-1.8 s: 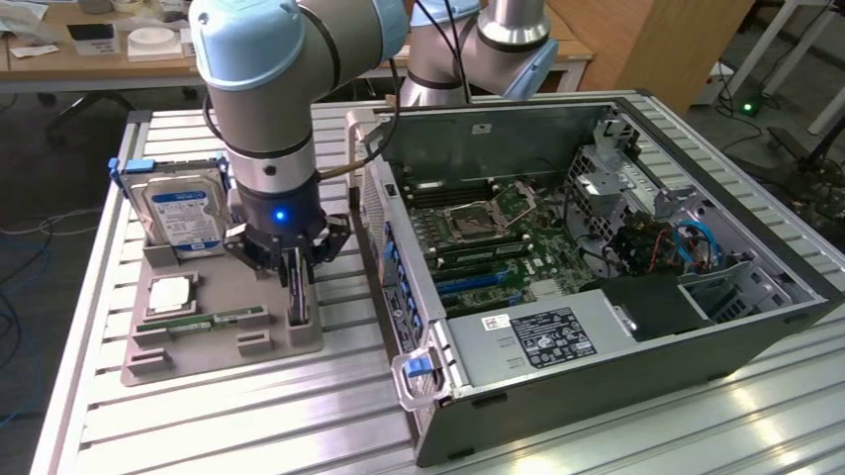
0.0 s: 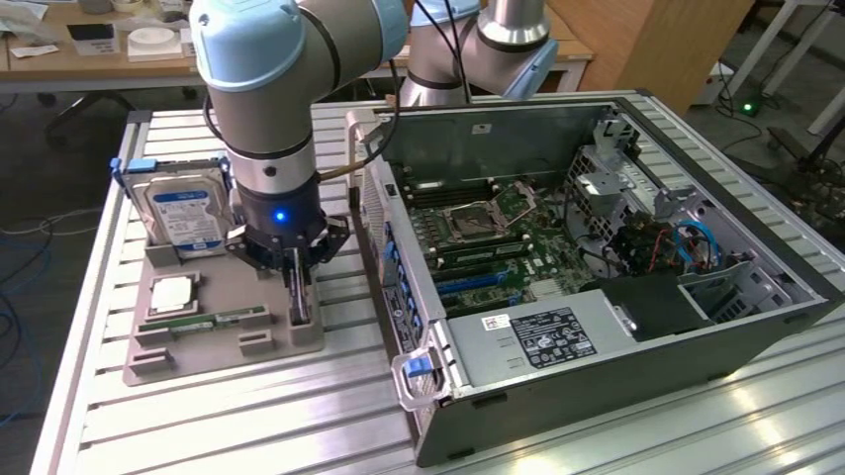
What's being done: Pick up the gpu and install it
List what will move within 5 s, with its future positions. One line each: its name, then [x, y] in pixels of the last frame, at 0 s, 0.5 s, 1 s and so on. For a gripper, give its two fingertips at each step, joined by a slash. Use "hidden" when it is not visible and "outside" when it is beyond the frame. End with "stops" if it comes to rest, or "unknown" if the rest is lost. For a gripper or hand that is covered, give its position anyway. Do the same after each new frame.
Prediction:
graphics card: [296, 270] [296, 270] [296, 269] [294, 259] [292, 249] [289, 233] [286, 218] [283, 203] [280, 186] [277, 169] [274, 151]
gripper: [305, 280]/[289, 282] [305, 280]/[290, 282] [305, 280]/[290, 282] [304, 274]/[288, 276] [302, 259]/[286, 261] [300, 246]/[283, 248] [298, 233]/[281, 234] [296, 218]/[278, 220] [294, 203]/[276, 204] [292, 186]/[273, 187] [290, 168]/[270, 170]

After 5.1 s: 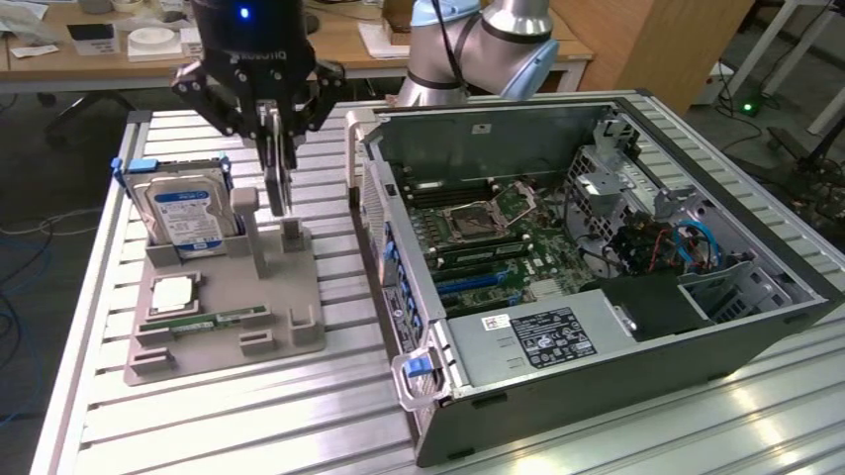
graphics card: [273, 146] [271, 129] [293, 126] [316, 123] [341, 122] [365, 120] [390, 119] [414, 117] [435, 116] [457, 115] [479, 114]
gripper: [289, 165]/[269, 166] [287, 147]/[266, 148] [303, 145]/[282, 146] [327, 143]/[307, 144] [350, 141]/[330, 142] [373, 140]/[354, 140] [395, 138]/[376, 139] [417, 136]/[399, 137] [438, 135]/[421, 135] [459, 133]/[442, 134] [479, 132]/[462, 132]

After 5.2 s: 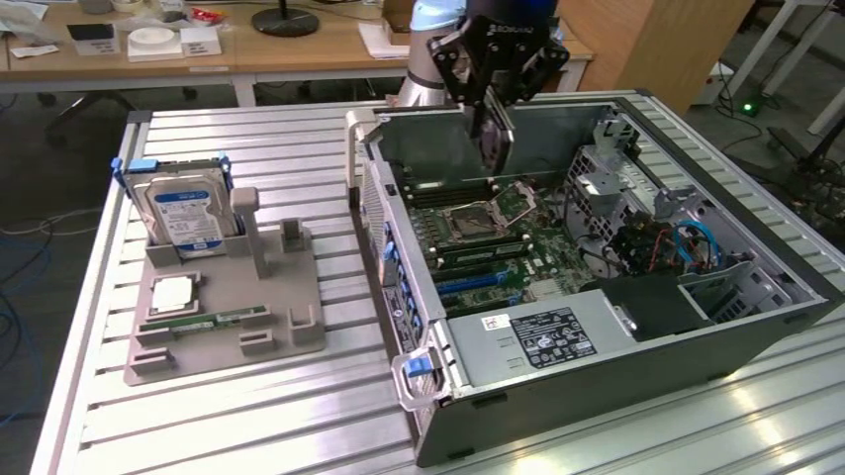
graphics card: [487, 113] [508, 113] [528, 112] [547, 111] [555, 111] stops
gripper: [487, 131]/[470, 132] [506, 129]/[490, 130] [525, 128]/[509, 129] [543, 127]/[527, 127] [560, 126]/[545, 126] stops

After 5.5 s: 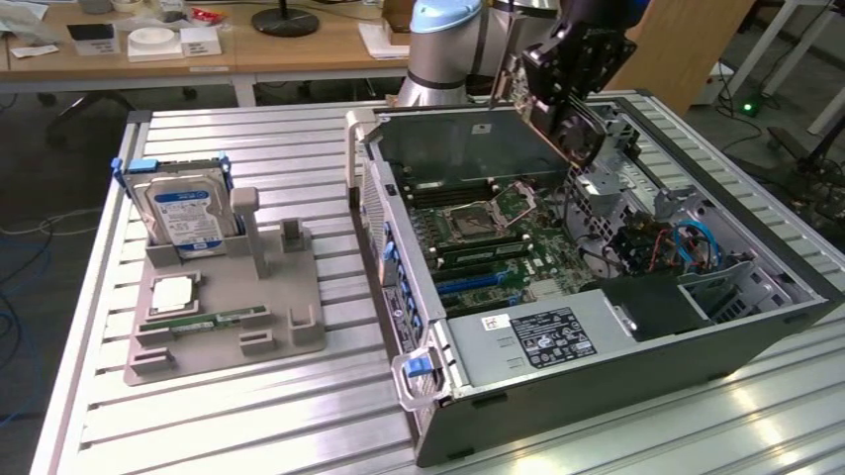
graphics card: [557, 111] [556, 110] [555, 110] [554, 110] [552, 109] [549, 108] [547, 108] [545, 108] stops

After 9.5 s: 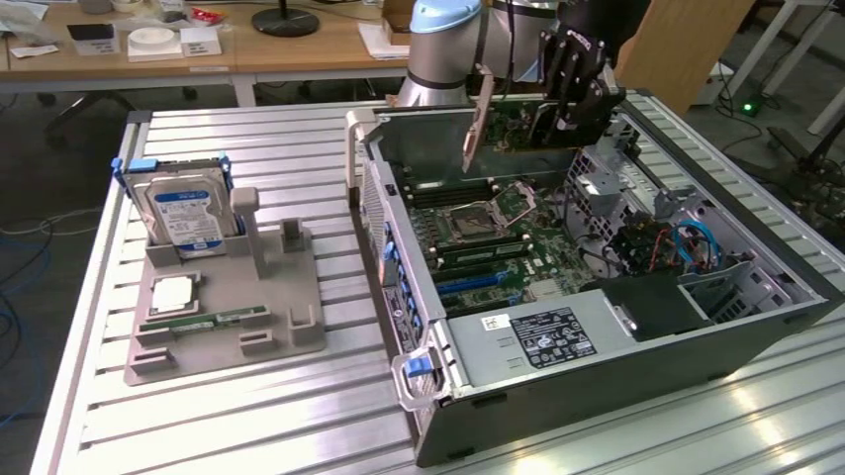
graphics card: [543, 124] [543, 126] [543, 129] [543, 131] [542, 135] [538, 140] [530, 146] [525, 153] [523, 160] [521, 166] [518, 173]
gripper: [545, 132]/[552, 142] [545, 132]/[552, 142] [545, 133]/[552, 143] [543, 138]/[550, 148] [542, 144]/[549, 154] [542, 148]/[548, 158] [534, 152]/[541, 163] [529, 158]/[535, 168] [527, 164]/[533, 174] [524, 168]/[530, 179] [528, 177]/[534, 187]

